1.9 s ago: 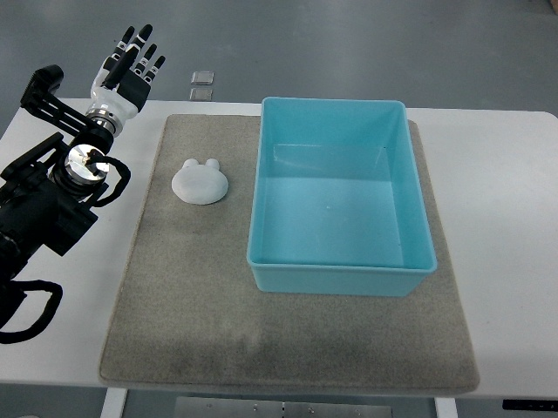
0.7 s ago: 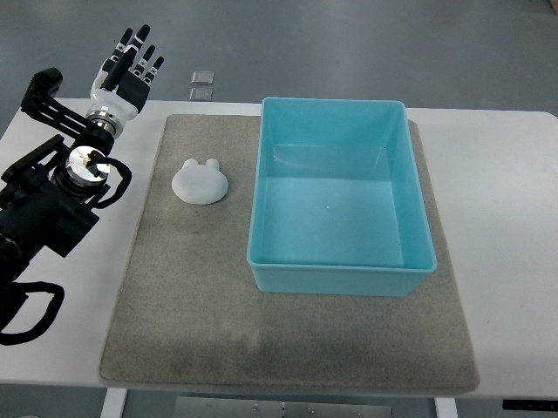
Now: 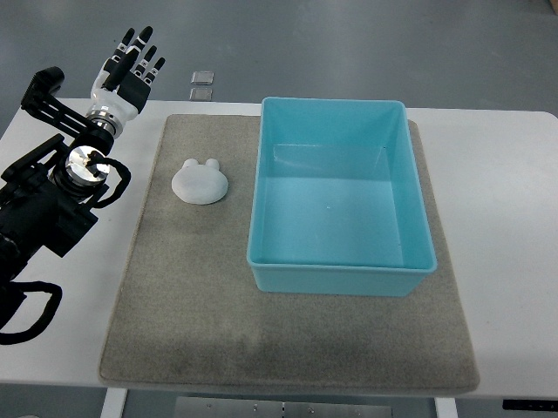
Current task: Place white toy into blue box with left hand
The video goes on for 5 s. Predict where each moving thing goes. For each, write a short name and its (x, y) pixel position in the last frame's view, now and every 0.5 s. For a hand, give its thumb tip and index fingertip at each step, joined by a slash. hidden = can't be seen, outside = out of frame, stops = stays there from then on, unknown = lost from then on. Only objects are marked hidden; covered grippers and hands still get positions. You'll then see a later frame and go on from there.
white plush toy: (200, 183) (200, 183) (200, 183) (200, 183) (200, 183) (200, 183) (200, 183) (202, 182) (202, 181) (206, 154) (233, 129)
black and white robot hand: (149, 29)/(133, 30) (181, 50)/(165, 31) (213, 71)/(197, 32) (212, 114)/(213, 61) (202, 163)/(225, 99) (180, 188)/(217, 131) (185, 199)/(225, 147) (189, 200)/(224, 156) (195, 191)/(217, 160) (203, 158)/(213, 134) (231, 133)/(237, 107)

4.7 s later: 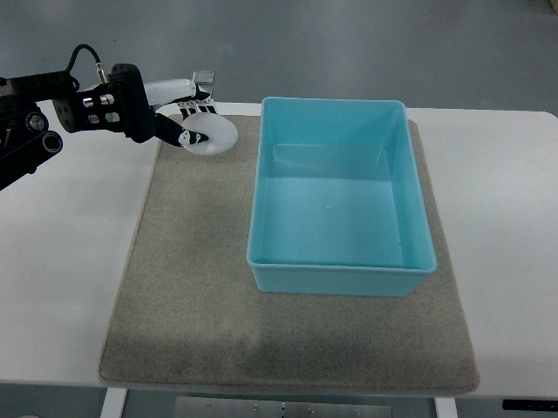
white plush toy: (209, 133) (252, 125) (294, 118) (328, 123) (332, 165) (340, 182) (345, 212) stops
black and white robot hand: (207, 138)/(215, 113) (249, 129)/(254, 103) (291, 121)/(293, 92) (325, 126)/(324, 96) (327, 171)/(334, 140) (327, 187)/(345, 143) (321, 168)/(336, 118) (289, 96)/(288, 43) (223, 27)/(199, 0) (177, 15)/(154, 7) (170, 20)/(153, 23)

